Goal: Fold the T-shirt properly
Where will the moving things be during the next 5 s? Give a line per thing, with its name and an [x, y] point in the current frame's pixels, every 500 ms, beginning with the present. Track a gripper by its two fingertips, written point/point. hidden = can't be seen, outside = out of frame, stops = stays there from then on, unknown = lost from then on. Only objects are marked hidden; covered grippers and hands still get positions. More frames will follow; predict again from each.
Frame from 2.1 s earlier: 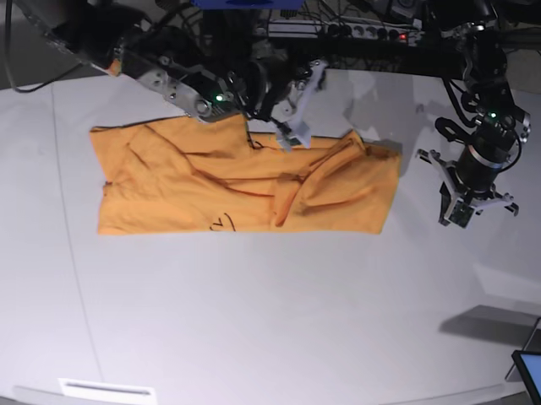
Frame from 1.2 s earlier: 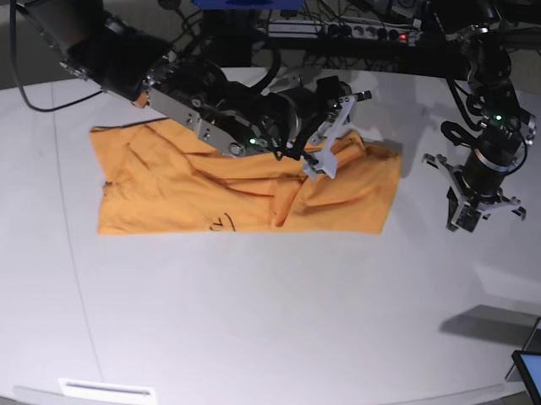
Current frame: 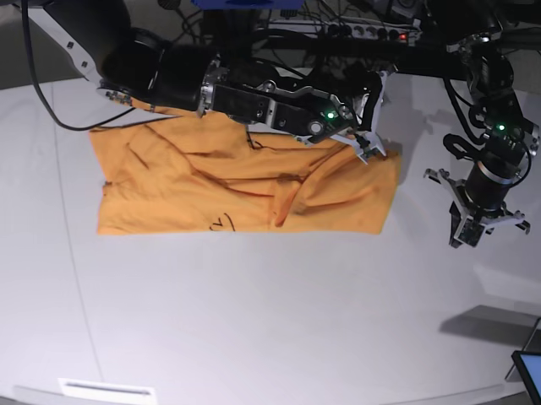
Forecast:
robot's left gripper: [452, 238]/[452, 238] [455, 238]/[455, 237] [455, 237]/[455, 237] [455, 237]/[455, 237] [455, 237]/[455, 237] [455, 232]/[455, 232] [457, 233]/[457, 233] stops
robot's right gripper: [361, 89]/[348, 96] [353, 135]/[340, 141] [350, 147]/[333, 154] [350, 149]/[329, 157] [341, 145]/[338, 146] [360, 138]/[339, 146] [370, 145]/[340, 155] [367, 155]/[337, 163] [358, 146]/[328, 152] [358, 160]/[327, 164] [356, 147]/[326, 149]

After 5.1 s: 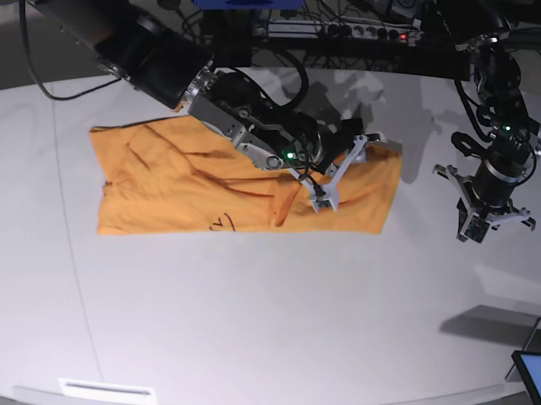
robot's left gripper: [460, 232]/[460, 231] [460, 231]/[460, 231] [460, 231]/[460, 231] [460, 231]/[460, 231] [460, 231]/[459, 231] [467, 229]/[467, 229] [466, 229]/[466, 229] [467, 234]/[467, 234] [459, 237]/[455, 235] [441, 247]/[437, 244] [439, 247]/[435, 244]
robot's right gripper: [356, 148]/[326, 150] [357, 156]/[327, 158] [355, 152]/[333, 156] [357, 156]/[335, 160] [345, 154]/[342, 154] [335, 164]/[333, 164] [325, 157]/[323, 157] [300, 152]/[298, 151] [295, 144]/[294, 143] [277, 145]/[276, 144] [308, 165]/[283, 158]

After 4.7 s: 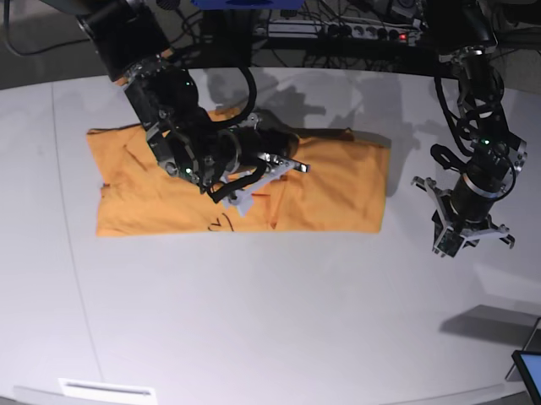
orange T-shirt: [238, 177] [239, 178] [239, 178] [239, 178] [239, 179] [252, 180] [288, 184] [304, 186] stops
robot's left gripper: [441, 247]/[437, 244] [427, 249]/[423, 246] [408, 230]/[406, 229] [395, 214]/[394, 214] [366, 198]/[366, 197] [376, 200]/[376, 199] [420, 194]/[420, 194] [428, 205]/[428, 205] [442, 218]/[442, 218] [480, 215]/[480, 215] [508, 202]/[507, 202]
robot's right gripper: [294, 150]/[280, 145] [292, 175]/[268, 168] [240, 190]/[216, 184] [221, 192]/[198, 185] [222, 188]/[199, 182] [230, 194]/[206, 189] [137, 225]/[123, 204] [143, 210]/[131, 190] [147, 200]/[134, 182] [188, 196]/[172, 181] [210, 200]/[193, 187]

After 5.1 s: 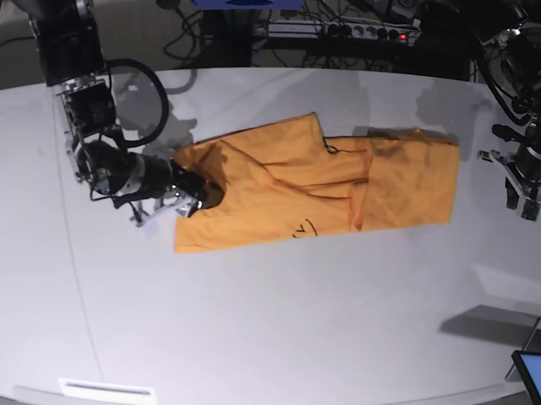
orange T-shirt: [308, 186] [317, 183] [303, 187] [289, 190] [269, 195] [232, 202] [211, 209] [231, 212] [250, 214] [266, 215] [275, 216]
robot's left gripper: [507, 201]/[507, 201] [507, 202]/[507, 201] [506, 201]/[506, 201] [506, 200]/[506, 200] [506, 201]/[506, 201] [506, 202]/[506, 202] [505, 200]/[505, 200] [497, 195]/[497, 195] [479, 194]/[479, 194] [480, 184]/[479, 184] [469, 175]/[468, 175]
robot's right gripper: [218, 200]/[201, 187] [235, 197]/[217, 184] [267, 186]/[247, 176] [250, 178]/[247, 176] [167, 197]/[164, 195] [121, 199]/[118, 197] [97, 200]/[95, 198] [133, 209]/[131, 207] [181, 223]/[178, 221] [225, 218]/[222, 216] [237, 230]/[234, 229]

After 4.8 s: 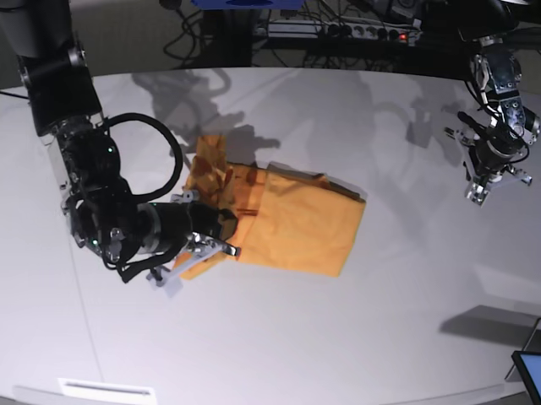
orange T-shirt: [270, 216] [282, 215] [288, 215] [289, 216] [292, 217] [293, 218] [294, 219] stops
robot's left gripper: [468, 175]/[468, 174] [469, 175]/[469, 175] [468, 174]/[468, 174] [468, 172]/[468, 172] [467, 173]/[467, 173] [467, 173]/[466, 173] [467, 175]/[466, 174] [466, 174]/[466, 174] [462, 197]/[462, 197] [438, 256]/[437, 255] [382, 251]/[382, 251]
robot's right gripper: [231, 229]/[227, 227] [276, 223]/[272, 221] [306, 229]/[302, 228] [309, 241]/[305, 240] [328, 245]/[324, 244] [333, 253]/[329, 252] [340, 252]/[324, 250] [346, 261]/[329, 261] [286, 238]/[286, 238] [280, 220]/[280, 220] [284, 214]/[284, 214]

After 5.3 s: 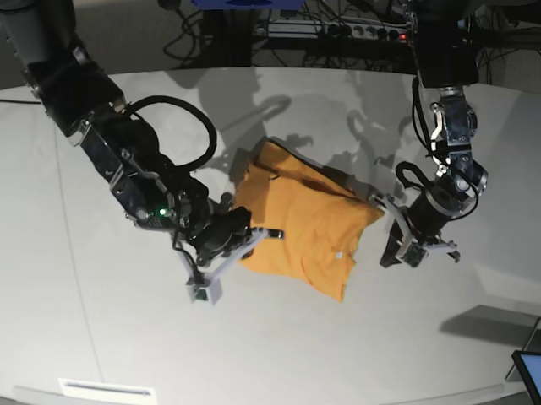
orange T-shirt: [297, 222] [297, 222] [297, 222] [296, 224] [292, 224] [292, 224] [287, 222] [273, 221] [255, 222] [246, 221] [241, 220]
robot's left gripper: [383, 259]/[383, 259] [383, 264]/[383, 264] [377, 259]/[377, 258] [377, 260]/[376, 260] [347, 241]/[347, 241] [353, 245]/[353, 245] [347, 235]/[347, 235] [333, 221]/[333, 220] [304, 216]/[304, 216] [301, 221]/[301, 221] [329, 236]/[328, 236]
robot's right gripper: [249, 251]/[248, 251] [247, 244]/[247, 244] [280, 225]/[280, 225] [277, 206]/[277, 206] [275, 196]/[275, 196] [275, 194]/[274, 194] [270, 194]/[269, 194] [237, 201]/[237, 201] [207, 207]/[207, 207] [200, 205]/[199, 206] [206, 211]/[205, 211]

